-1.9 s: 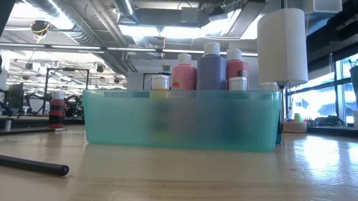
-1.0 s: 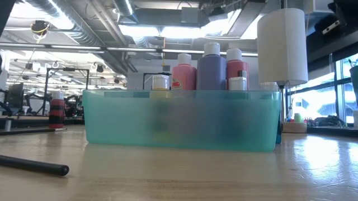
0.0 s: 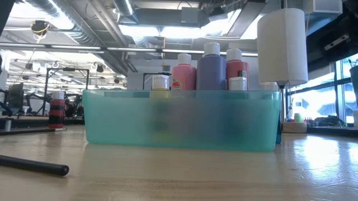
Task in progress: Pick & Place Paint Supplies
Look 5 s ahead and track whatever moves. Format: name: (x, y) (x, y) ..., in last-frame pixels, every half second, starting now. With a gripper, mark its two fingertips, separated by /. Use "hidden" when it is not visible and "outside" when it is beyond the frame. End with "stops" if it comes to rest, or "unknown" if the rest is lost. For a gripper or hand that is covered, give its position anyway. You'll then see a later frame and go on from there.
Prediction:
robot's left gripper: outside outside outside outside outside outside outside outside (219, 14)/(219, 14) (209, 26)/(207, 26) (209, 34)/(206, 36)
robot's right gripper: (355, 10)/(351, 13) (352, 28)/(348, 30) outside/(356, 46) outside/(356, 49) outside/(356, 43) outside outside outside outside outside outside

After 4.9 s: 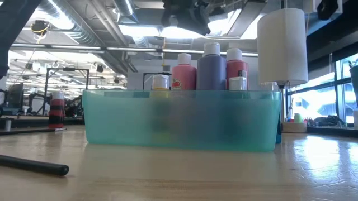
robot's left gripper: (208, 31)/(205, 33) (207, 40)/(205, 41) (179, 3)/(181, 2) outside (127, 4)/(129, 3) outside outside outside outside outside outside
robot's right gripper: outside outside outside outside outside (219, 12)/(232, 23) (220, 39)/(233, 47) (217, 55)/(230, 62) (213, 66)/(227, 73) (212, 80)/(227, 84) (209, 89)/(224, 92)

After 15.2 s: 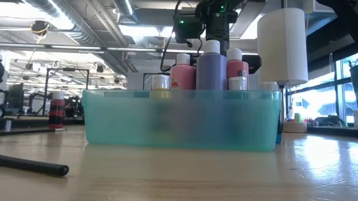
robot's right gripper: (213, 100)/(220, 100) (216, 100)/(217, 100) (217, 100)/(217, 100) (212, 98)/(212, 98) (211, 99)/(212, 99) (217, 98)/(231, 98) (212, 100)/(228, 100) (212, 102)/(228, 101) (211, 101)/(224, 102) (213, 101)/(223, 101) (216, 101)/(226, 101)

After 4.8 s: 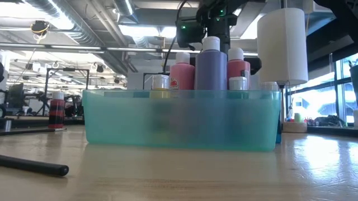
green paint bottle with white cap: hidden hidden (227, 60) (209, 13) hidden (229, 7) (260, 44) (256, 70) (252, 82) (246, 100) (244, 107)
robot's right gripper: (214, 101)/(225, 101) (219, 93)/(230, 94) (225, 60)/(235, 61) outside outside outside (251, 21)/(262, 27) (247, 44)/(257, 47) (240, 52)/(250, 55) (239, 75)/(250, 78) (236, 84)/(248, 86)

